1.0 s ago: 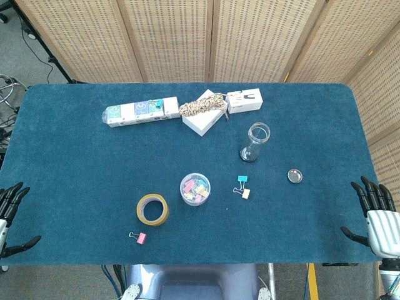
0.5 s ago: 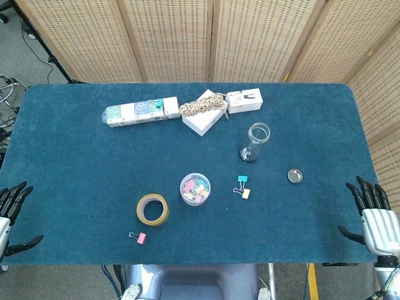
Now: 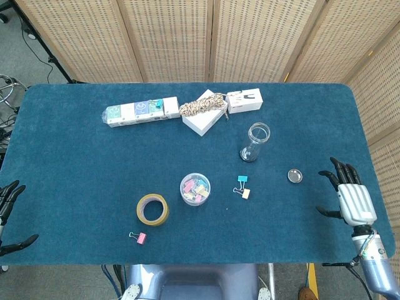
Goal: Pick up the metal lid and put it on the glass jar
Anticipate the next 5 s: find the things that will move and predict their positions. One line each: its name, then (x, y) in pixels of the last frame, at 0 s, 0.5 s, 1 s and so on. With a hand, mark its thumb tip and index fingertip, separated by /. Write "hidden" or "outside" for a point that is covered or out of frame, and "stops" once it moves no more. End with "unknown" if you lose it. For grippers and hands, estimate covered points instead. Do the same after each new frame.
round metal lid: (295, 176) (295, 176) (295, 176) (295, 176) (295, 176) (295, 176) (295, 176) (302, 171) (314, 153) (297, 133) (273, 129)
left robot hand: (38, 236)/(26, 186) (36, 235)/(23, 186) (35, 234)/(21, 185) (34, 233)/(19, 184) (33, 233)/(18, 183) (33, 232)/(18, 182) (34, 232)/(18, 182) (36, 234)/(22, 184) (35, 236)/(20, 186) (33, 237)/(19, 187) (32, 236)/(16, 185)
right robot hand: (317, 208)/(319, 173) (303, 190)/(304, 168) (298, 183)/(299, 170) (296, 180)/(296, 172) (295, 178)/(295, 173) (296, 178)/(296, 174) (296, 178)/(296, 174) (304, 172)/(304, 168) (317, 153)/(317, 149) (301, 132)/(300, 129) (275, 128)/(274, 124)

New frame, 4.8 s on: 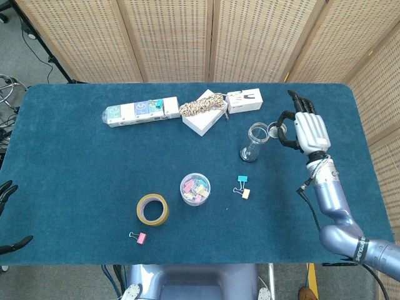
round metal lid: (277, 130) (266, 127) (264, 129) (261, 130) stops
left robot hand: (33, 236)/(17, 186) (30, 236)/(14, 185) (29, 234)/(12, 184) (27, 235)/(9, 184) (27, 235)/(9, 184) (27, 235)/(9, 184) (27, 235)/(9, 184) (28, 236)/(11, 185) stops
right robot hand: (279, 129)/(278, 126) (269, 126)/(267, 122) (267, 128)/(266, 124) (262, 128)/(261, 125) (261, 130)/(259, 126) (261, 130)/(257, 125) (265, 129)/(257, 121) (268, 138)/(260, 127) (273, 145)/(264, 135) stops

